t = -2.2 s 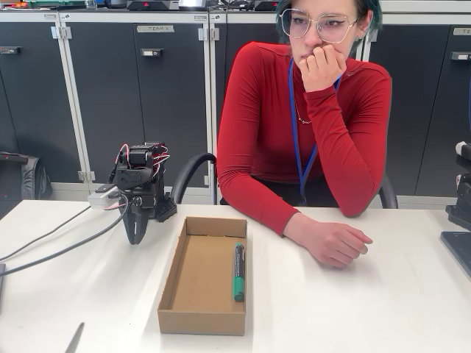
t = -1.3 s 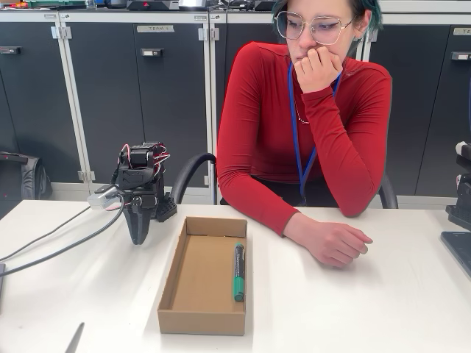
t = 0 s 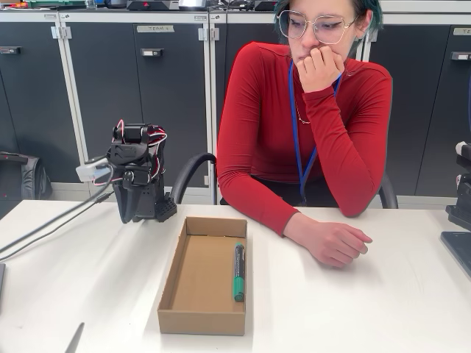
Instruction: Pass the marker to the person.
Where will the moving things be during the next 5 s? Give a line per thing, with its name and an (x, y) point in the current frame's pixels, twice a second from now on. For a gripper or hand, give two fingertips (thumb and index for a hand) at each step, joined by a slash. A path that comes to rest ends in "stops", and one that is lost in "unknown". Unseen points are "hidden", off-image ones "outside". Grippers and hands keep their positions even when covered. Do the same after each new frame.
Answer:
hand on the left: (372, 240)/(366, 251) (371, 239)/(366, 250) (371, 238)/(366, 249) (371, 236)/(366, 248) (371, 236)/(365, 247) (371, 236)/(365, 247) (372, 236)/(366, 248) (372, 237)/(366, 248) (358, 224)/(354, 235) (335, 204)/(335, 213) (312, 183)/(315, 191)
hand on the right: (302, 63)/(302, 62) (302, 63)/(303, 61) (303, 63)/(304, 61) (304, 63)/(305, 61) (312, 63)/(314, 59) (322, 63)/(326, 57) stops
gripper: (129, 228)/(129, 228) (108, 178)/(108, 177) (189, 201)/(189, 201) (203, 231)/(204, 231) (216, 262)/(217, 261) (208, 279)/(209, 279) (187, 269)/(188, 269) (188, 246)/(188, 246) (213, 244)/(213, 244) (237, 243)/(237, 243) (236, 259)/(237, 259)

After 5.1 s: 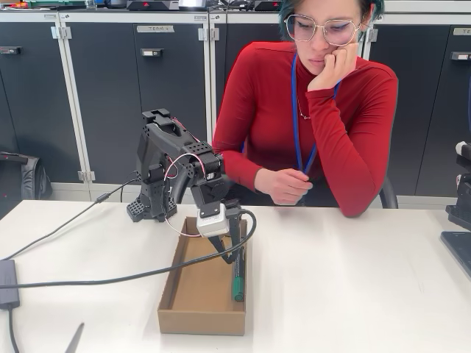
green and black marker: (239, 272) (239, 272) (239, 272) (239, 272) (239, 272) (239, 272) (239, 272) (238, 273) (238, 273) (235, 273) (233, 263)
hand on the left: (308, 179)/(311, 187) (301, 188)/(305, 197) (297, 189)/(302, 199) stops
gripper: (236, 261)/(237, 261) (234, 269)/(241, 267) (231, 280)/(239, 278) (233, 286)/(242, 284) (236, 285)/(245, 283) (240, 291)/(251, 287) (240, 293)/(252, 289) (245, 292)/(258, 288) (244, 294)/(263, 287) (242, 293)/(260, 287) (240, 294)/(254, 290)

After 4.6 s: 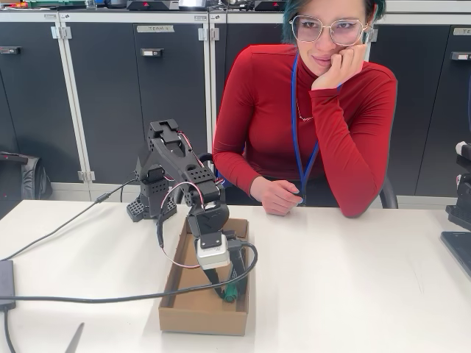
green and black marker: (234, 273) (233, 261) (233, 249) (230, 190) (274, 138) (290, 163) (305, 184) (302, 175) stops
hand on the left: (298, 191)/(302, 200) (297, 191)/(301, 200) (297, 190)/(301, 199) (248, 196)/(302, 207) (233, 179)/(263, 211) (258, 170)/(288, 200) (305, 174)/(309, 200) (304, 174)/(314, 191) (306, 175)/(316, 191) stops
gripper: (240, 293)/(260, 287) (240, 294)/(250, 291) (237, 271)/(246, 269) (230, 211)/(239, 207) (280, 147)/(286, 139) (291, 156)/(306, 138) (290, 157)/(311, 131) (287, 161)/(309, 135) (280, 167)/(305, 143) stops

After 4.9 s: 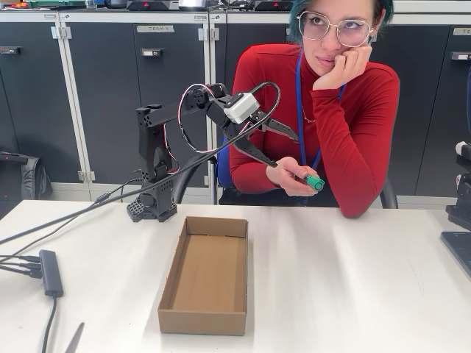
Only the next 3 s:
hand on the right: (335, 63)/(340, 58) (335, 63)/(340, 58) (335, 63)/(340, 58) (335, 63)/(340, 58) (337, 63)/(341, 59) (347, 62)/(352, 57) (358, 62)/(363, 56)

